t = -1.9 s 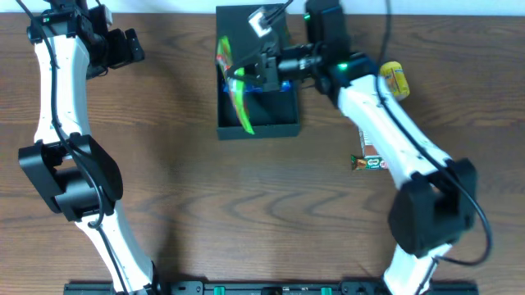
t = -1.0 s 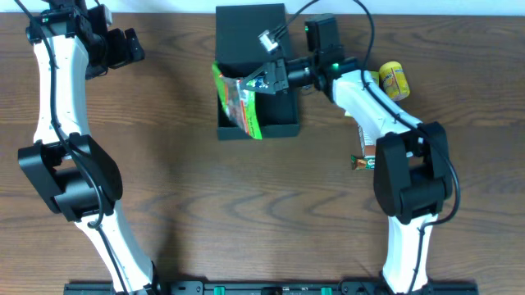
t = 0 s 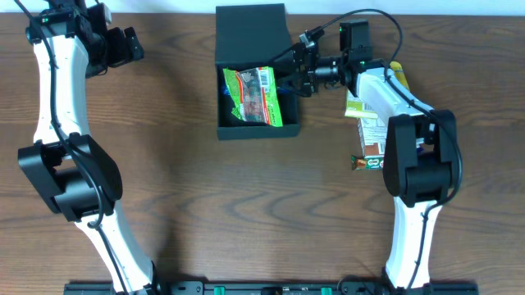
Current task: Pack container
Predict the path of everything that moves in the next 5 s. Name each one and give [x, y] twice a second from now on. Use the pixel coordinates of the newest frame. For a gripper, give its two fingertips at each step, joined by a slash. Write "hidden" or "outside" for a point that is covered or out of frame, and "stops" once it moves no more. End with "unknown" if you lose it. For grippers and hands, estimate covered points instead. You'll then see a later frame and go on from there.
green snack bag: [253, 96] [255, 95] [255, 96] [256, 98] [255, 100] [253, 102] [253, 102] [253, 102] [257, 108] [260, 111] [260, 111]
left gripper: [135, 45]/[96, 55] [136, 46]/[97, 56] [136, 46]/[97, 56] [136, 46]/[97, 56] [136, 46]/[97, 56] [136, 46]/[97, 56] [136, 46]/[97, 56] [136, 46]/[97, 56] [136, 46]/[97, 56] [138, 57]/[108, 65] [172, 77]/[156, 81]
right gripper: [276, 83]/[271, 62] [284, 67]/[274, 52] [262, 70]/[258, 63] [276, 79]/[280, 76] [272, 89]/[276, 87] [273, 106]/[278, 102] [267, 84]/[272, 81] [259, 94]/[264, 91] [260, 101]/[265, 98] [268, 84]/[273, 81] [301, 66]/[306, 64]

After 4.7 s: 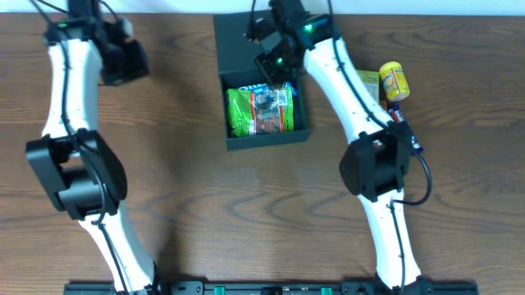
green snack bag: [260, 111] [260, 111] [259, 113] [257, 119] [256, 126] [254, 131] stops
black box with hinged lid: [260, 80] [260, 80] [259, 81] [259, 86] [258, 92] [258, 98] stops
blue Oreo pack: [261, 91] [261, 90] [260, 92] [259, 98] [258, 105] [257, 111] stops
left gripper: [139, 64]/[115, 70] [194, 86]/[183, 88] [208, 92]/[200, 94] [205, 89]/[197, 91] [200, 85]/[192, 87] [199, 83]/[191, 85] [212, 86]/[203, 86] [218, 88]/[210, 88] stops
right gripper: [272, 70]/[276, 68] [320, 62]/[326, 61] [317, 84]/[322, 83] [313, 82]/[319, 81] [313, 73]/[319, 71] [313, 65]/[318, 63] [313, 65]/[318, 64] [312, 69]/[317, 67] [302, 79]/[308, 76] [283, 96]/[288, 93] [271, 102]/[276, 99]

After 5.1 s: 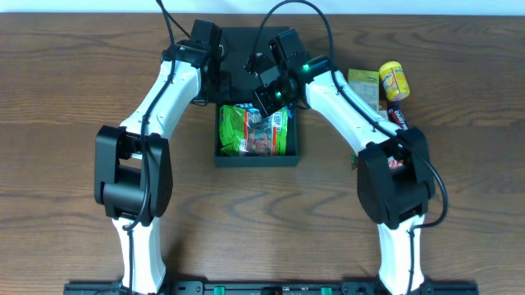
right gripper: [269, 102]/[274, 100] [269, 110]/[274, 107] [270, 115]/[275, 112] [268, 113]/[273, 111] [262, 114]/[267, 111] [266, 122]/[271, 119] [270, 125]/[275, 122] [271, 124]/[275, 121] [266, 122]/[271, 119] [261, 120]/[266, 118] [261, 125]/[266, 123]

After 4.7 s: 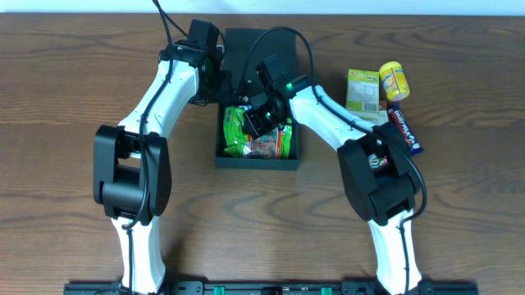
left gripper: [217, 88]/[210, 88] [217, 88]/[210, 88] [217, 88]/[210, 88] [224, 79]/[202, 79] [219, 56]/[181, 58] [211, 43]/[169, 47] stops
right gripper: [259, 123]/[264, 120] [262, 126]/[266, 124] [281, 103]/[287, 100] [308, 78]/[329, 75] [330, 75]/[367, 72] [341, 81]/[382, 78] [341, 87]/[383, 86] [344, 87]/[386, 91] [345, 88]/[387, 93] [345, 90]/[383, 95] [348, 90]/[379, 94]

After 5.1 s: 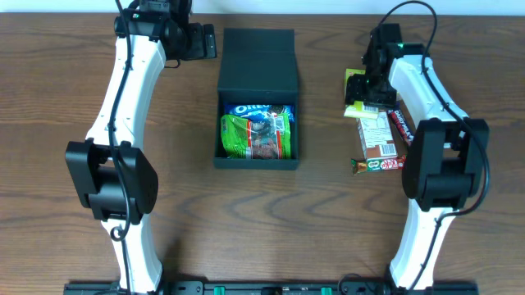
yellow-green carton: [361, 93] [337, 93] [312, 93] [286, 112] [279, 120] [279, 126] stops
left gripper: [210, 43]/[167, 47] [199, 42]/[157, 46] [188, 41]/[146, 46] [185, 41]/[144, 46] [178, 40]/[136, 46] [172, 39]/[130, 46] stops
right gripper: [348, 90]/[379, 94] [324, 90]/[355, 91] [300, 89]/[332, 87] [274, 112]/[306, 109] [263, 120]/[296, 121] [264, 118]/[298, 120] [265, 116]/[299, 116] [271, 123]/[283, 122] [273, 108]/[280, 107] [277, 99]/[284, 99] [278, 98]/[285, 97]

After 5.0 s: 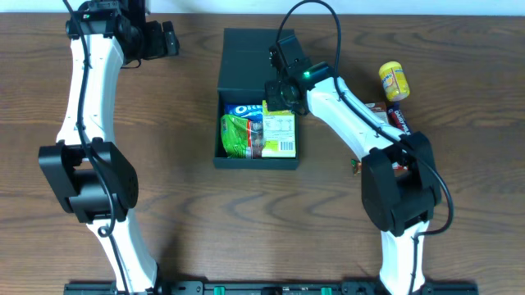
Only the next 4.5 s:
left gripper: [171, 39]/[130, 46] [171, 39]/[130, 46] [171, 39]/[130, 46] [173, 39]/[131, 46] [180, 39]/[138, 45] [188, 39]/[146, 43] stops
right gripper: [278, 98]/[285, 97] [280, 102]/[287, 101] [283, 102]/[291, 101] [341, 96]/[368, 98] [355, 109]/[392, 110] [354, 126]/[397, 125] [355, 124]/[398, 123] [357, 122]/[399, 121] [357, 123]/[399, 120] [359, 124]/[393, 122]

